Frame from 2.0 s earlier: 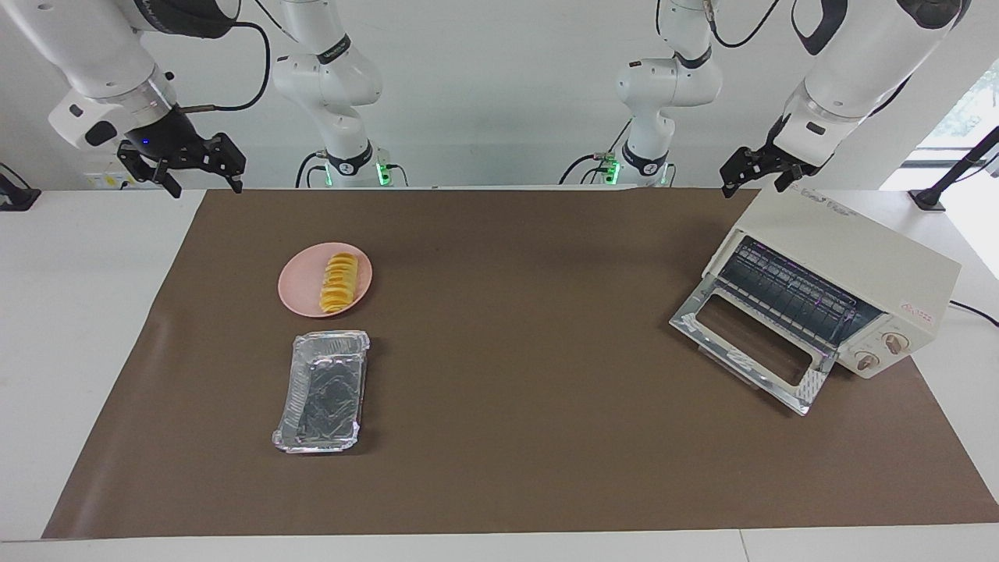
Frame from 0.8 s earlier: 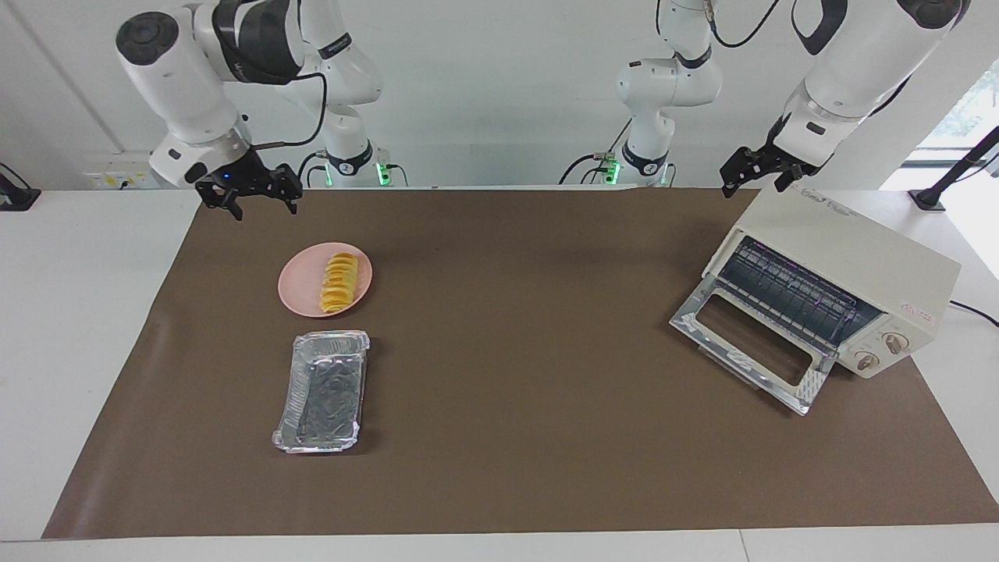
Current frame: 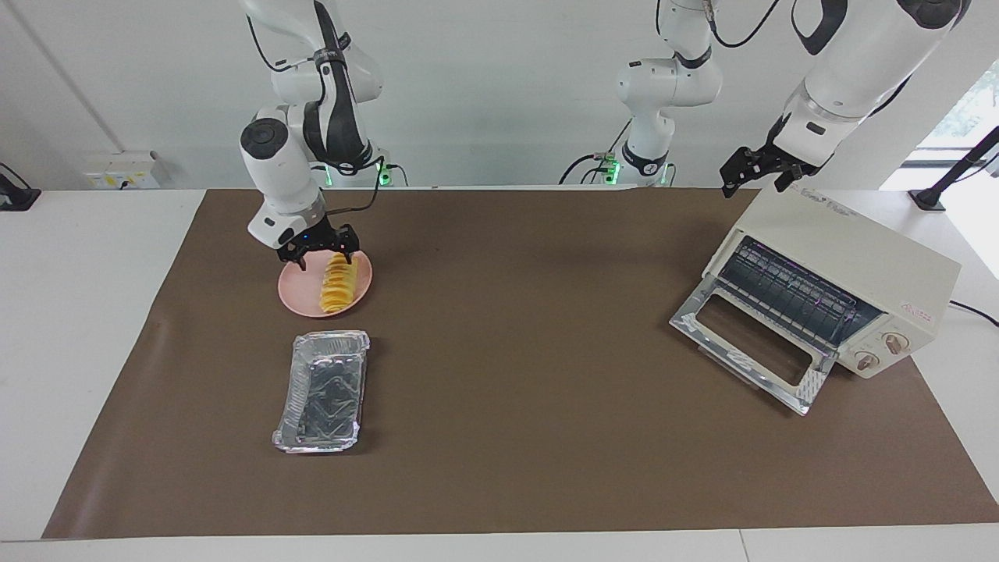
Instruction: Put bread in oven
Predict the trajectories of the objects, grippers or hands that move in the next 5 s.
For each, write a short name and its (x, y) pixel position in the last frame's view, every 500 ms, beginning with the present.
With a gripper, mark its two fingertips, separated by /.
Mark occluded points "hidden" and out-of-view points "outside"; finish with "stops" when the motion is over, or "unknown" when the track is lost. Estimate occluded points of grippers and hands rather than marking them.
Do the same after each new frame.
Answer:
yellow ridged bread: (339, 283) (339, 283) (339, 283) (336, 281) (316, 287) (307, 324) (311, 368) (323, 392) stops
robot's right gripper: (305, 268)/(347, 262) (318, 287)/(358, 278) (331, 289)/(347, 285) (334, 286)/(340, 285) (313, 283)/(320, 282) (297, 322)/(305, 321) (307, 381)/(314, 379) (319, 398)/(326, 396) (316, 394)/(332, 390) (285, 384)/(334, 373) (250, 399)/(300, 387)

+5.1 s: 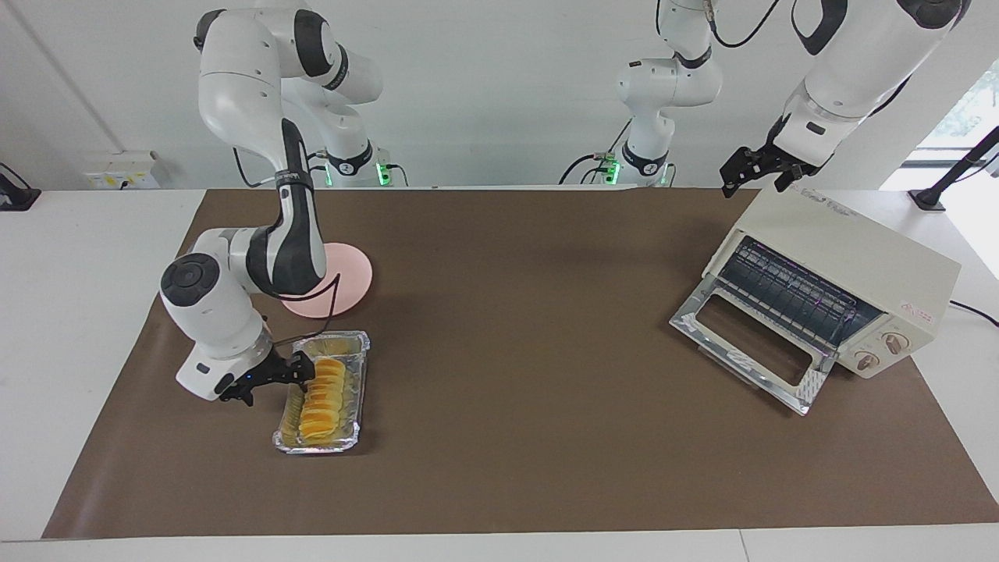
yellow ridged bread: (323, 398) (323, 398) (320, 399) (332, 379) (402, 332) (505, 317) (538, 322) stops
aluminium foil tray: (325, 390) (325, 390) (322, 390) (338, 371) (410, 323) (518, 309) (550, 316) stops
robot's left gripper: (731, 193)/(779, 186) (731, 193)/(779, 186) (731, 193)/(779, 186) (731, 193)/(779, 186) (731, 193)/(779, 186) (731, 193)/(779, 186) (731, 193)/(779, 186) (731, 193)/(779, 186) (727, 193)/(776, 187) (652, 223)/(704, 223) (515, 288)/(561, 286)
robot's right gripper: (251, 401)/(301, 389) (264, 403)/(297, 396) (290, 400)/(291, 400) (289, 380)/(290, 380) (370, 329)/(371, 329) (487, 308)/(488, 307) (519, 320)/(520, 319) (514, 323)/(515, 323) (499, 318)/(526, 320) (419, 313)/(465, 321) (326, 290)/(378, 292)

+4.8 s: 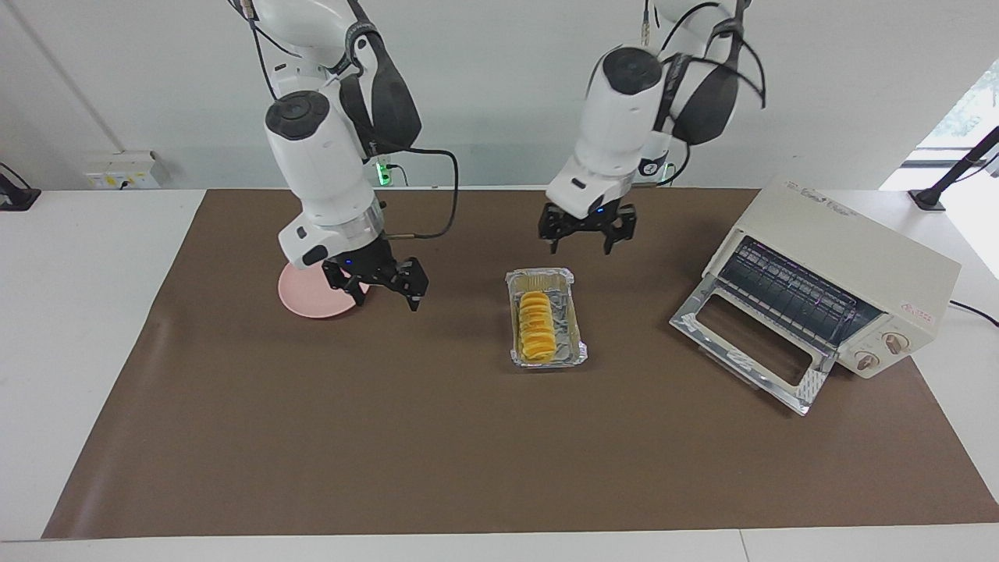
yellow ridged bread: (537, 325) (537, 325) (537, 325) (537, 325) (541, 324) (669, 334) (756, 324) (776, 314) (785, 306) (794, 300) (794, 299)
aluminium foil tray: (545, 318) (545, 318) (545, 318) (545, 318) (552, 317) (675, 327) (763, 319) (781, 309) (789, 301) (797, 296) (798, 295)
robot's left gripper: (558, 253)/(607, 253) (501, 315)/(544, 310) (500, 320)/(526, 316) (509, 315)/(513, 314) (516, 311)/(516, 310) (621, 332)/(622, 331) (735, 330)/(735, 330) (746, 314)/(747, 313) (756, 309)/(757, 309) (774, 302)/(774, 302) (772, 305)/(779, 296)
robot's right gripper: (361, 302)/(411, 306) (248, 259)/(303, 255) (194, 198)/(251, 191) (198, 206)/(255, 201) (195, 211)/(252, 206) stops

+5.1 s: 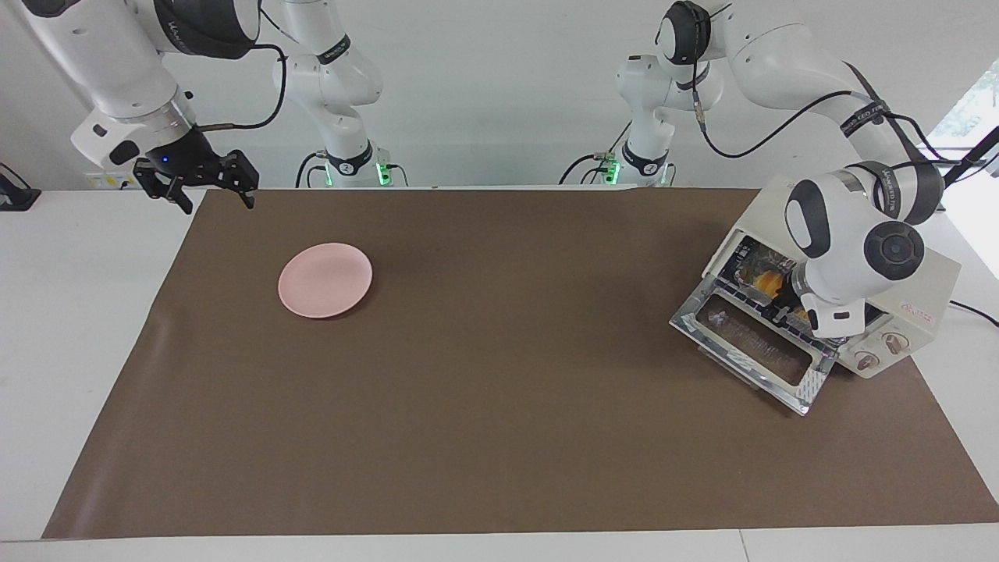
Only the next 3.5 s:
robot's left gripper: (771, 310)/(782, 295) (782, 328)/(812, 295) (774, 238)/(821, 223) (751, 186)/(801, 179) (748, 198)/(797, 191) (729, 177)/(780, 173) (722, 190)/(773, 189) (718, 189)/(768, 189)

